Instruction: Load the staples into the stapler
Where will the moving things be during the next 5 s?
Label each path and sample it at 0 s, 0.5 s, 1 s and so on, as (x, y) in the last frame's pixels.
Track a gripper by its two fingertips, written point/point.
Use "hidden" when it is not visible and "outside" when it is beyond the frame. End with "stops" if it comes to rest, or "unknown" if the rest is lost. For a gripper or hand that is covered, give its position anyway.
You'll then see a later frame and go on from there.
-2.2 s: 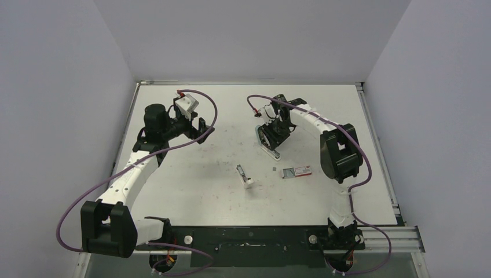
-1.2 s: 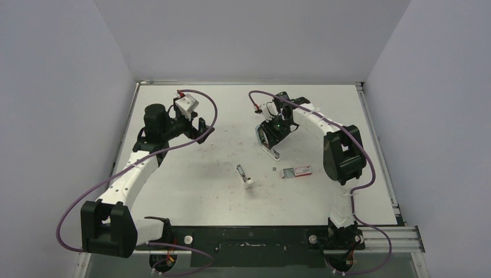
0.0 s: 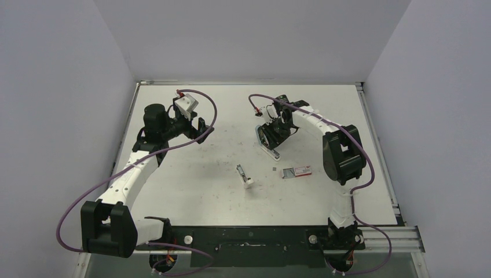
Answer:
robot's left gripper: (197, 114)/(214, 128) (197, 114)/(214, 128) (197, 114)/(214, 128) (197, 114)/(214, 128) (198, 114)/(214, 128) (208, 116)/(221, 130) (239, 116)/(246, 119) (257, 124)/(261, 124) (264, 132)/(266, 132) (258, 132)/(264, 136) (261, 127)/(267, 142)
robot's right gripper: (271, 149)/(275, 145) (271, 148)/(274, 145) (270, 147)/(274, 144) (271, 149)/(275, 146) (270, 147)/(274, 144) (277, 151)/(282, 146) (277, 158)/(282, 153) (277, 158)/(280, 155) (277, 157)/(280, 154) (284, 155)/(290, 149) (286, 152)/(293, 146)

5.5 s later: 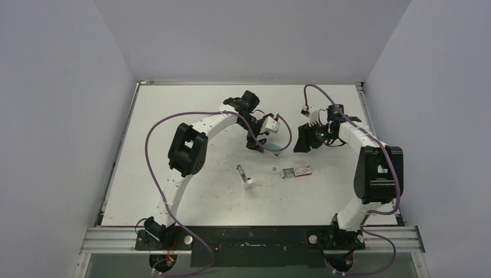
light blue stapler: (269, 147) (269, 147) (269, 146) (268, 146) (268, 143) (270, 137) hidden hidden hidden (243, 137) (231, 143)
robot's left gripper: (269, 135)/(264, 152) (265, 149)/(260, 159) (264, 146)/(262, 158) (262, 150)/(261, 156) (259, 145)/(258, 151) (257, 140)/(257, 147) (259, 143)/(258, 150) (261, 141)/(261, 148) (260, 142)/(260, 149) (246, 141)/(246, 147) (220, 146)/(220, 152)
robot's right gripper: (294, 150)/(302, 146) (297, 152)/(304, 148) (296, 152)/(304, 148) (296, 152)/(303, 148) (283, 142)/(291, 137) (273, 141)/(280, 137) (271, 146)/(274, 144) (270, 148)/(271, 147) (269, 148)/(269, 149) (281, 140)/(284, 140) (284, 140)/(291, 136)

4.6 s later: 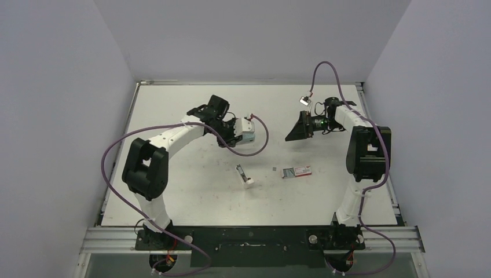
light blue stapler: (243, 137) (226, 145) (225, 146) (225, 147) (225, 147) (225, 147) (225, 147) (225, 147) (225, 147) (225, 147) hidden
white stapler: (245, 177) (245, 177) (245, 177) (245, 177) (245, 177) (245, 176) (244, 173) (243, 169) (242, 167) (242, 166) hidden
robot's left gripper: (235, 140)/(235, 146) (219, 147)/(219, 153) (218, 144)/(218, 155) (217, 134)/(221, 150) (214, 122)/(222, 138) (209, 120)/(218, 137) (205, 121)/(214, 138) (199, 126)/(209, 143) (197, 126)/(208, 143) (215, 141)/(226, 155) (237, 162)/(250, 173)
robot's right gripper: (285, 139)/(288, 139) (282, 138)/(291, 130) (268, 151)/(278, 136) (255, 180)/(259, 159) (249, 189)/(250, 167) (248, 185)/(248, 170) (244, 184)/(243, 174) (245, 171)/(244, 166) (245, 174)/(245, 163) (254, 162)/(258, 149) (277, 148)/(287, 137)

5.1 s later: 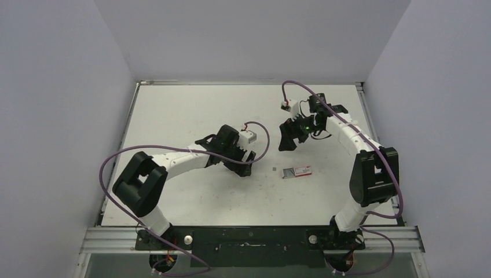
white stapler: hidden hidden hidden hidden hidden (261, 156) (265, 152) (267, 148) hidden hidden (254, 165)
robot's left gripper: (237, 164)/(250, 174) (245, 169)/(248, 174) (243, 167)/(247, 181) (242, 167)/(246, 181) (244, 170)/(245, 176) (251, 156)/(252, 162) (255, 151)/(256, 158) (256, 147)/(257, 154) (256, 144)/(257, 151) (256, 146)/(258, 152) (237, 169)/(237, 175)
robot's right gripper: (279, 149)/(289, 138) (281, 154)/(293, 144) (296, 140)/(312, 133) (314, 130)/(333, 126) (310, 132)/(327, 129) (281, 139)/(292, 135) (267, 147)/(272, 145) (263, 148)/(265, 148) (263, 147)/(264, 147) (265, 148)/(268, 148) (284, 141)/(292, 137)

